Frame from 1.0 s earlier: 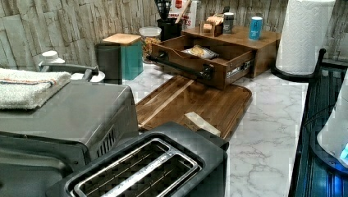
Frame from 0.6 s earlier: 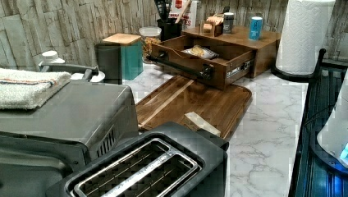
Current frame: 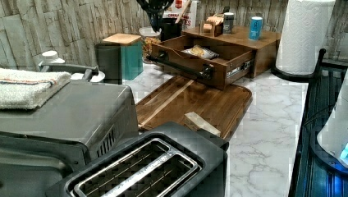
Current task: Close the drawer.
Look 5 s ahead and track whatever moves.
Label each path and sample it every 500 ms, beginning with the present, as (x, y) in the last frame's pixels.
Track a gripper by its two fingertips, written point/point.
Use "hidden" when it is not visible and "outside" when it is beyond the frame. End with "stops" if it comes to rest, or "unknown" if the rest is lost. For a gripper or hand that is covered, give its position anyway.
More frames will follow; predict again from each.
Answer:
wooden drawer with black handle: (201, 60) (201, 60) (201, 60) (201, 60) (202, 59) (208, 57) (216, 53) (225, 49) (229, 47) stops
small snack bag: (200, 53) (200, 53) (200, 53) (200, 53) (200, 53) (206, 50) (210, 49) hidden hidden hidden hidden
black robot gripper: (154, 31)/(157, 31) (154, 63)/(157, 63) (152, 74)/(156, 73) (153, 82)/(157, 81) (164, 76)/(167, 76) (175, 69)/(179, 69) (183, 65)/(187, 64) (193, 60)/(196, 60) (199, 59)/(202, 58) stops

